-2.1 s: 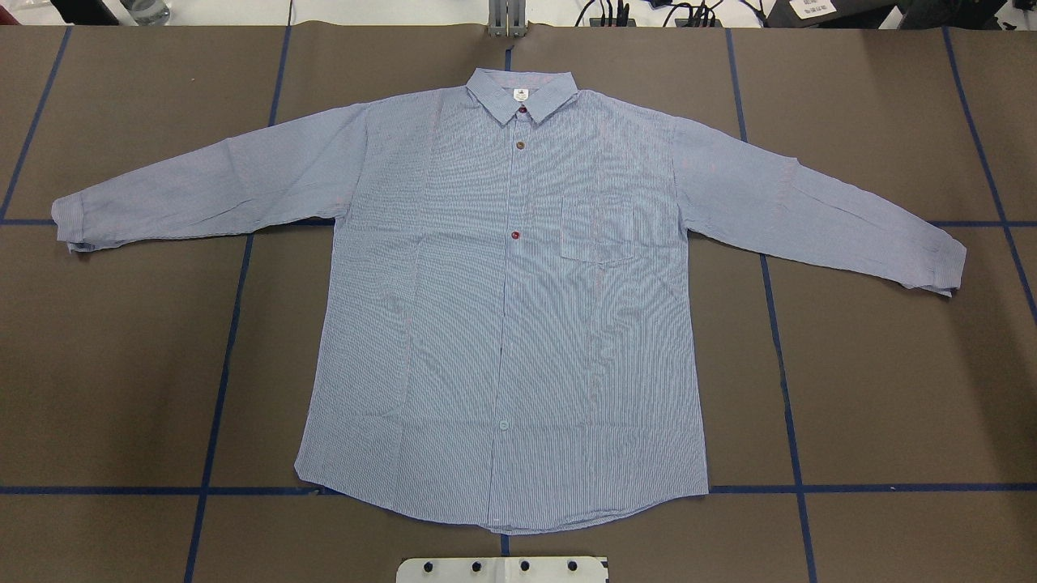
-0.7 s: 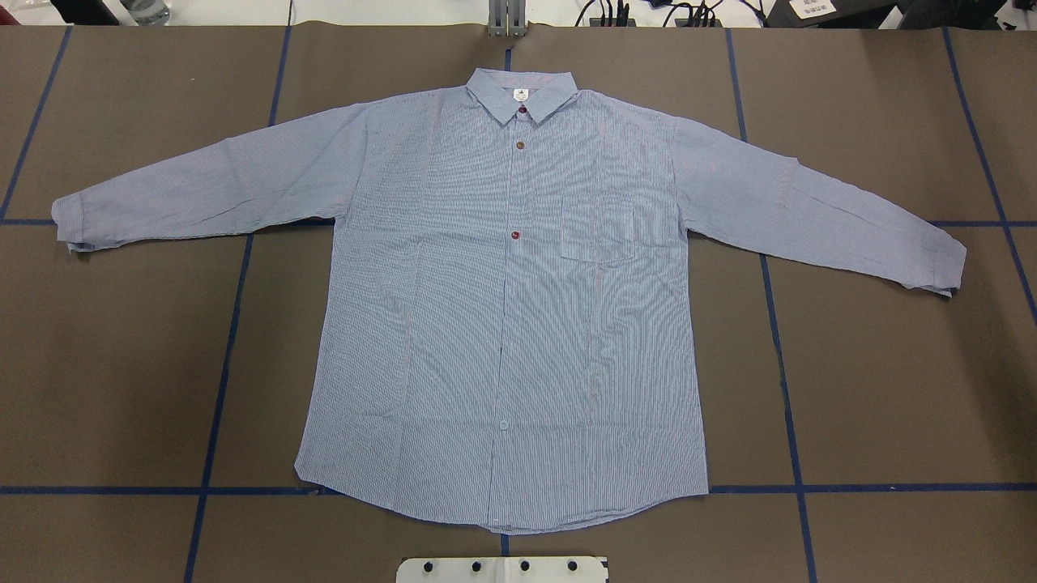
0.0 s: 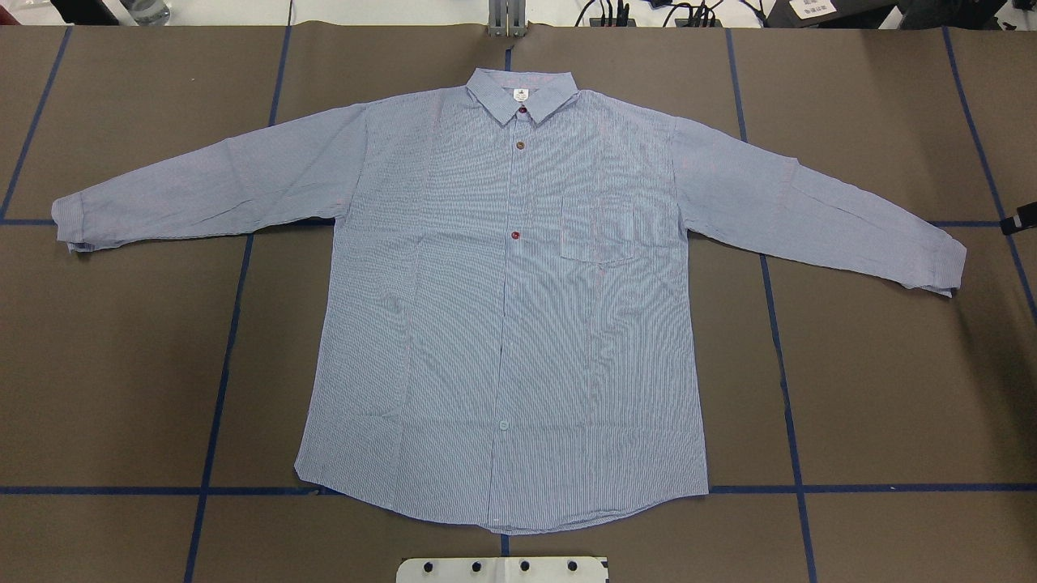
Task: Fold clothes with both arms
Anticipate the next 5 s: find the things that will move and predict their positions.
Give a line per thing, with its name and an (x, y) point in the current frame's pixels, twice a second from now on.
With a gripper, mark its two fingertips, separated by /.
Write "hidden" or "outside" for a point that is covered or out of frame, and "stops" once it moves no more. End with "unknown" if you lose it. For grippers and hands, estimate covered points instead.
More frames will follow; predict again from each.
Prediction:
robot's right gripper: (1008, 228)/outside (954, 245)/(1003, 249) (945, 259)/(991, 265) (937, 270)/(979, 275) (938, 278)/(975, 282) (937, 277)/(962, 280) (940, 277)/(958, 280) (950, 281)/(955, 282) (947, 271)/(948, 271) (926, 206)/(926, 206) (834, 100)/(834, 100)

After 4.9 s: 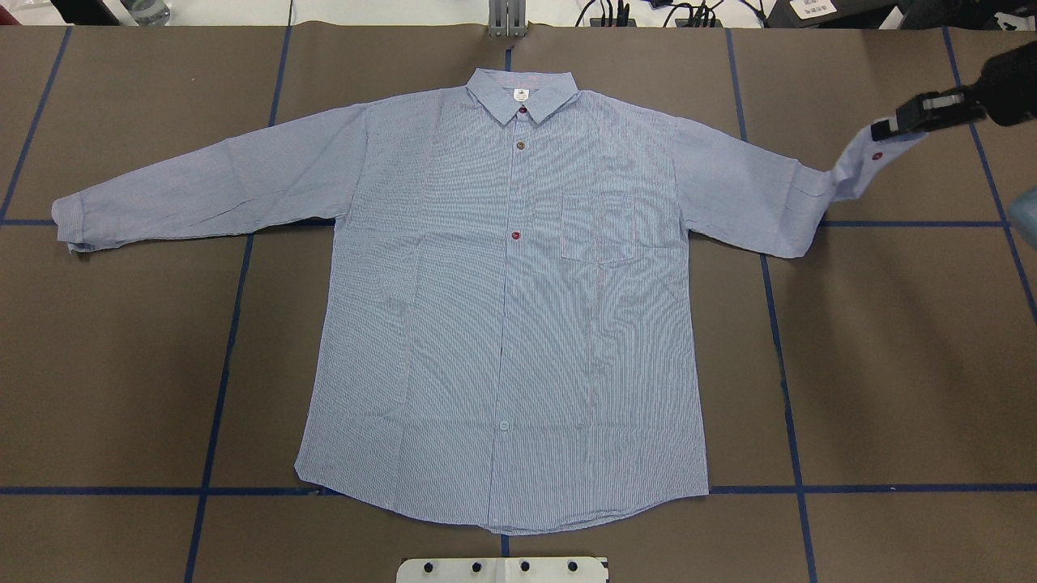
light blue striped shirt: (506, 283) (494, 283) (488, 287) (484, 290) stops
robot's left gripper: outside outside outside outside outside outside outside outside outside outside outside/(26, 180)
robot's right gripper: (873, 135)/(873, 135) (702, 45)/(703, 45) (570, 30)/(571, 30) (529, 55)/(529, 55) (485, 111)/(485, 111) (452, 141)/(453, 141) (426, 148)/(429, 148) (393, 155)/(438, 145) (411, 140)/(472, 131) (528, 120)/(593, 116) (650, 99)/(719, 90)

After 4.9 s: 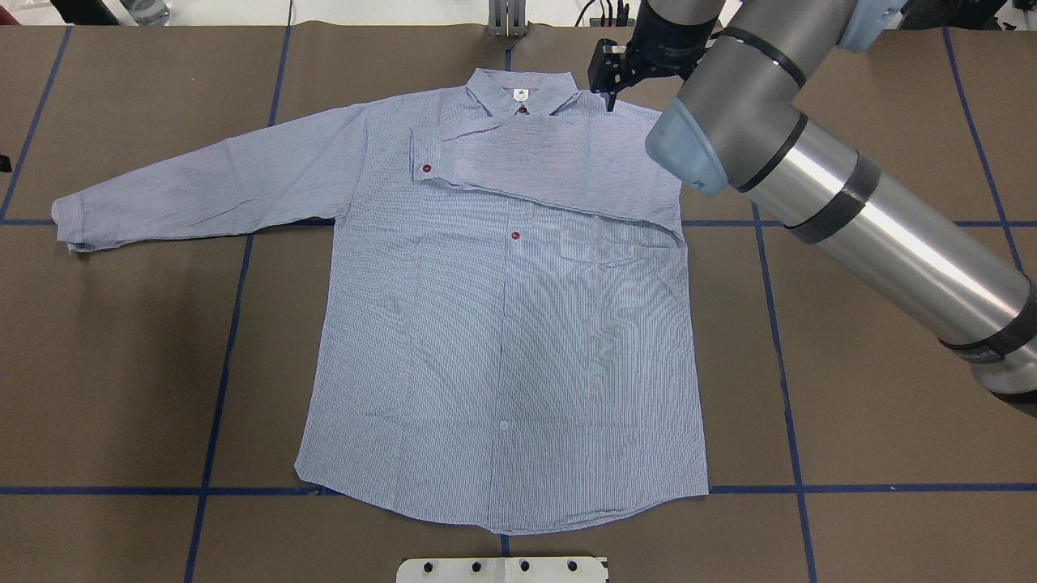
robot's left gripper: outside/(8, 168) (2, 217)/(60, 202) (17, 229)/(69, 216) (29, 235)/(75, 224) (36, 233)/(76, 223) (42, 232)/(77, 223) (46, 231)/(76, 223) (49, 230)/(76, 224) (55, 229)/(79, 223) stops
robot's right gripper: (615, 106)/(684, 100) (731, 97)/(803, 85) (757, 113)/(828, 99) (758, 113)/(828, 100) stops

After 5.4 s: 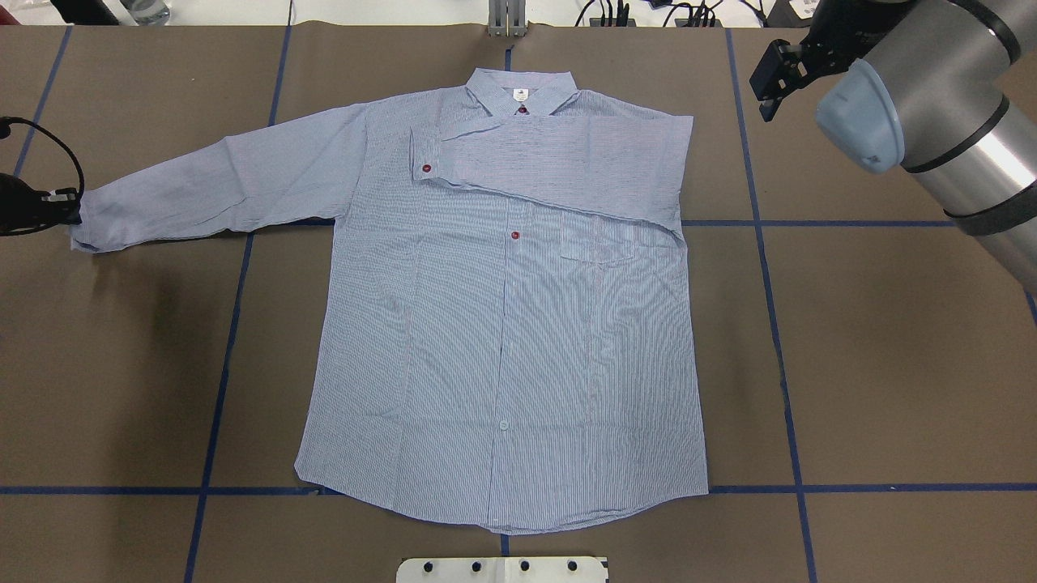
light blue striped shirt: (481, 295) (487, 296) (493, 297) (500, 301) (508, 306) stops
robot's left gripper: (76, 219)/(76, 219) (116, 166)/(116, 166) (216, 77)/(216, 76) (370, 35)/(370, 34) (492, 75)/(492, 75) (526, 125)/(526, 125) (570, 202)/(570, 202) (602, 256)/(618, 250) (572, 245)/(627, 224) (497, 192)/(551, 171) (438, 176)/(490, 159)
robot's right gripper: (767, 117)/(837, 103) (788, 118)/(858, 105) (839, 140)/(909, 124) (893, 157)/(962, 140) (909, 160)/(978, 143) (914, 167)/(981, 150) (913, 169)/(981, 153) (910, 168)/(977, 152) (898, 162)/(961, 146) (843, 162)/(903, 152) (770, 176)/(830, 178)

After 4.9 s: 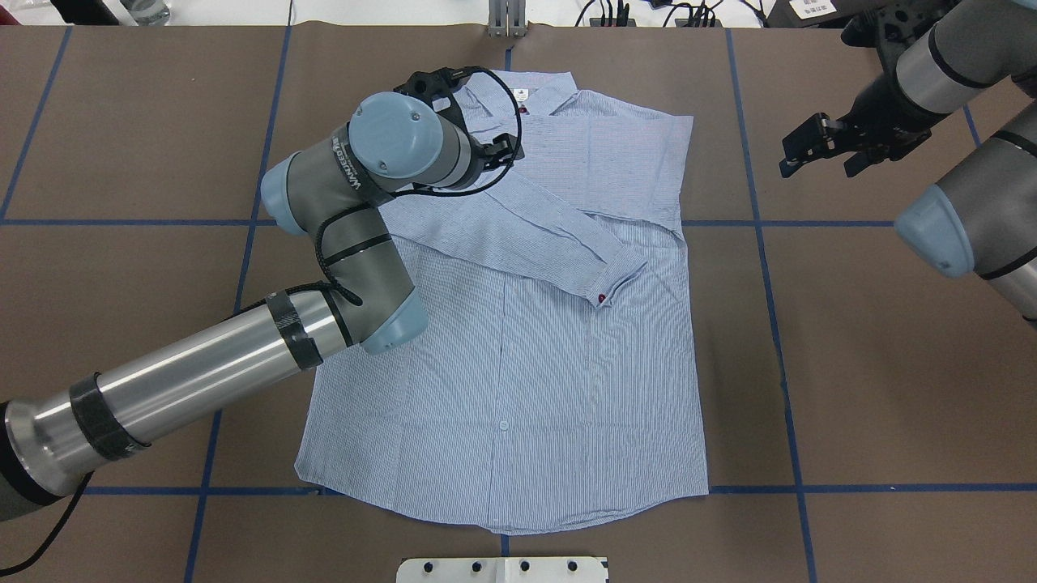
robot's left gripper: (456, 180)/(509, 161) (400, 182)/(451, 168) (344, 209)/(399, 197) (304, 240)/(363, 228) (310, 247)/(369, 235) stops
robot's right gripper: (785, 172)/(845, 171) (739, 196)/(799, 201) (706, 275)/(769, 280) (680, 405)/(741, 409) (700, 470)/(761, 471) (696, 488)/(754, 487) (683, 499)/(742, 498) (684, 500)/(733, 499) (694, 500)/(719, 499) stops

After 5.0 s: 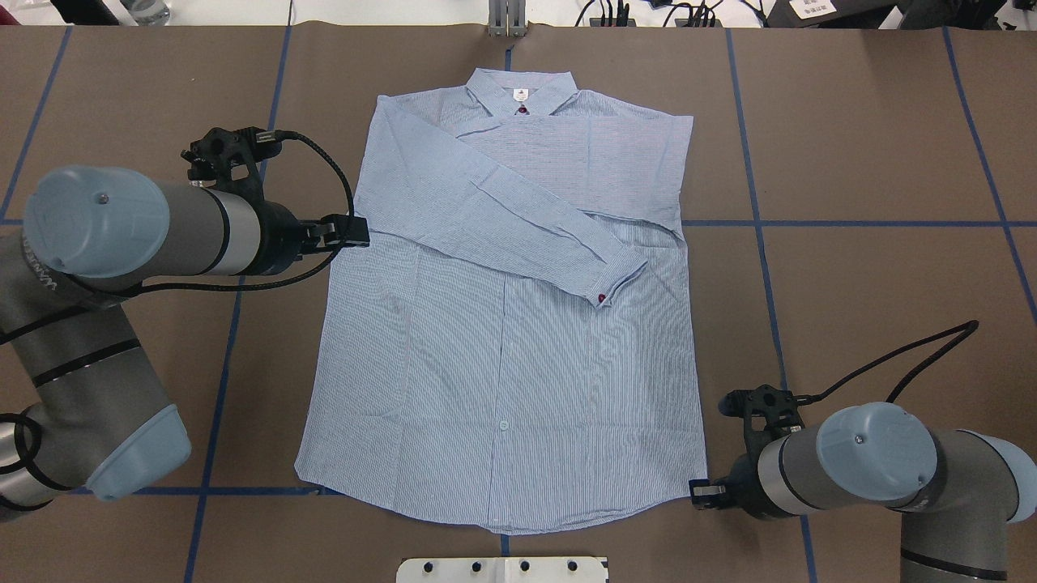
robot's left gripper: (304, 250)/(365, 238) (303, 251)/(365, 239) (303, 251)/(364, 239) (301, 250)/(362, 238) (285, 258)/(346, 246) (247, 331)/(308, 316) (269, 443)/(328, 421) (284, 467)/(334, 448) stops
robot's right gripper: (699, 500)/(716, 500) (697, 502)/(715, 502) (702, 502)/(710, 502) (703, 500)/(703, 500) (697, 493)/(697, 493) (694, 485)/(694, 485) (691, 473)/(691, 473) (694, 463)/(694, 463) (700, 452)/(700, 452) (698, 441)/(712, 443) (682, 435)/(740, 440)

